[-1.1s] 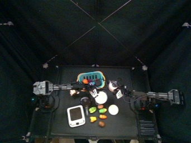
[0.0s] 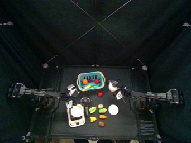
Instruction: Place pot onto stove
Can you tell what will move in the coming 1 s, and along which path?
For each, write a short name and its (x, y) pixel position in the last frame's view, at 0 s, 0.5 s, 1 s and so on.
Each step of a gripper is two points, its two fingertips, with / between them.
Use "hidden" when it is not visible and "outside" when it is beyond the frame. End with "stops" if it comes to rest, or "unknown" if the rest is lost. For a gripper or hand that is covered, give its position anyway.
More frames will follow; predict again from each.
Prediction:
white pot: (77, 111) (73, 115) (74, 114)
robot's left gripper: (77, 104)/(77, 106) (73, 108)/(73, 110) (75, 106)/(75, 111)

